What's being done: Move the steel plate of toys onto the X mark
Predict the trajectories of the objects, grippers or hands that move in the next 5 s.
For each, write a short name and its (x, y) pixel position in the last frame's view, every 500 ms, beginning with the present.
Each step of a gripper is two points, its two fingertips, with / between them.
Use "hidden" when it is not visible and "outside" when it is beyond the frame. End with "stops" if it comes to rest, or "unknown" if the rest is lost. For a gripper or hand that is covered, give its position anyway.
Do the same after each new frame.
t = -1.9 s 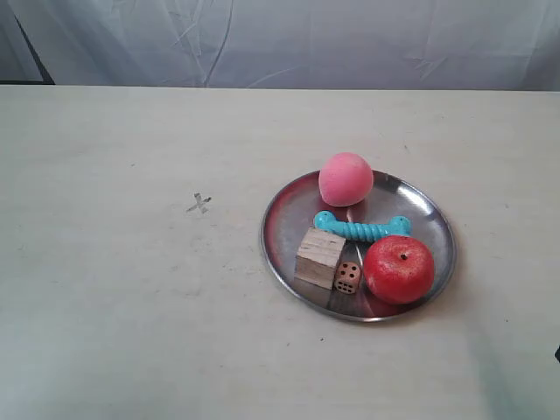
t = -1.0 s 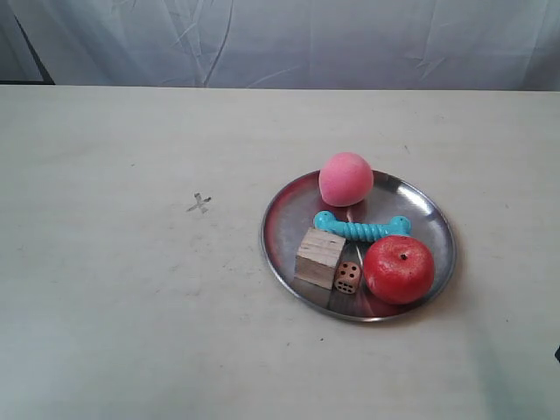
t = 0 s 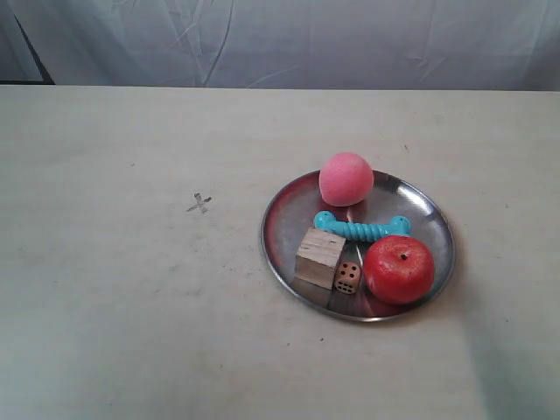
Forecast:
round steel plate of toys: (359, 245) (359, 245) (359, 245) (359, 245) (359, 245) (359, 245) (359, 245) (359, 245) (348, 240) (337, 241) (326, 243)
robot's left gripper: outside (98, 116)/(98, 116) (152, 158)/(152, 158) (191, 196)/(196, 194) (203, 170)/(228, 165) (231, 197)/(255, 195) (248, 207)/(273, 207) (267, 217)/(292, 216) (265, 218)/(286, 217) (266, 216)/(270, 216) (249, 215)/(254, 216)
robot's right gripper: outside outside (543, 69)/(543, 69) (504, 204)/(504, 204) (452, 251)/(492, 266) (447, 248)/(492, 268) (436, 249)/(478, 271) (422, 249)/(461, 273) (412, 255)/(426, 265) (409, 255)/(421, 264) (391, 261)/(399, 268)

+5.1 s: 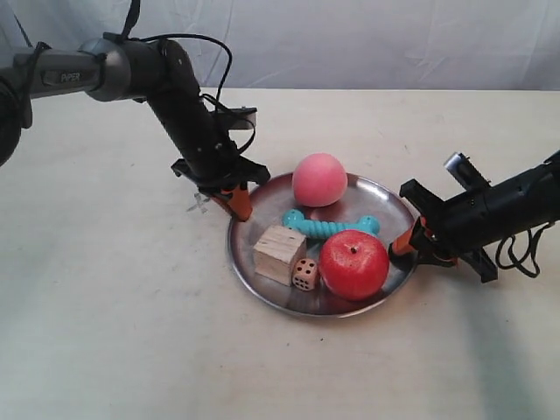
round steel plate of toys: (323, 244) (312, 236) (270, 191) (220, 207) (204, 212) (203, 215) stops
robot's left gripper: (247, 213)/(252, 214) (238, 198)/(243, 199) (192, 157)/(198, 159) (119, 187)/(125, 189) (124, 196)/(130, 196) (115, 200)/(139, 202) (92, 199)/(118, 199) (96, 141)/(98, 141) (46, 13)/(47, 13) (11, 106)/(12, 107) (9, 119)/(10, 120)
robot's right gripper: (388, 262)/(396, 269) (375, 253)/(382, 260) (332, 207)/(340, 213) (266, 210)/(273, 214) (272, 216)/(282, 222) (268, 213)/(288, 223) (273, 209)/(295, 220) (333, 147)/(333, 147) (356, 69)/(356, 69) (464, 200)/(464, 200) (479, 291)/(479, 291)

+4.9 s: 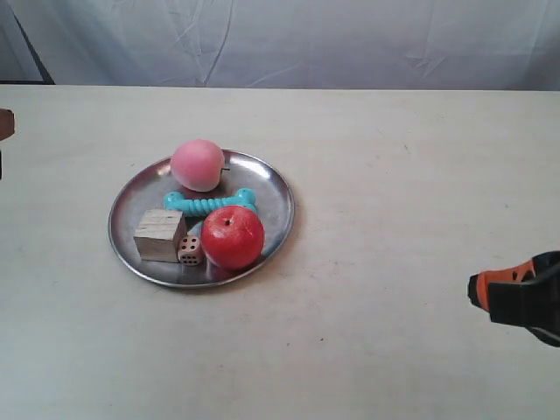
robot's left gripper: (9, 119)/(10, 120) (9, 119)/(9, 119) (8, 119)/(9, 119) (8, 119)/(9, 119) (8, 119)/(9, 119) (8, 119)/(9, 119) outside outside outside outside outside
robot's right gripper: (475, 293)/(475, 293) outside outside outside outside outside stops

